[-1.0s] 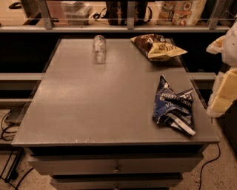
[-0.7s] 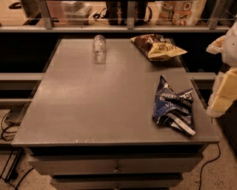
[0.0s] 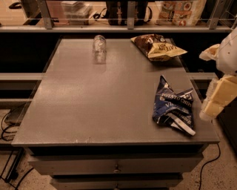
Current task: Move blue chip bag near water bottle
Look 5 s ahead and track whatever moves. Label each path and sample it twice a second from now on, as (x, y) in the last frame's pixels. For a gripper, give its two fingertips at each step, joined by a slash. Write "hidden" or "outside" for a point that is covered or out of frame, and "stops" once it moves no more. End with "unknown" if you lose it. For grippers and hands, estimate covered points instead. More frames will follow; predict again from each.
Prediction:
blue chip bag: (174, 107) (174, 107) (174, 107) (173, 104) (173, 99) (161, 82) (153, 73) (145, 68) (139, 64) (130, 61) (124, 61)
robot gripper: (204, 117)/(200, 57) (192, 126)/(189, 70) (181, 134)/(181, 84) (176, 127)/(177, 95) (175, 117)/(176, 96) (167, 92)/(165, 78) (159, 80)/(157, 68) (151, 75)/(149, 62) (144, 72)/(143, 61) (135, 68)/(134, 59) (127, 66)/(128, 58)

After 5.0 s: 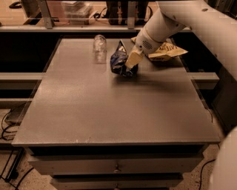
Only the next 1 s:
robot gripper: (127, 66)/(128, 58) (122, 64)/(124, 54) (119, 65)/(124, 50)

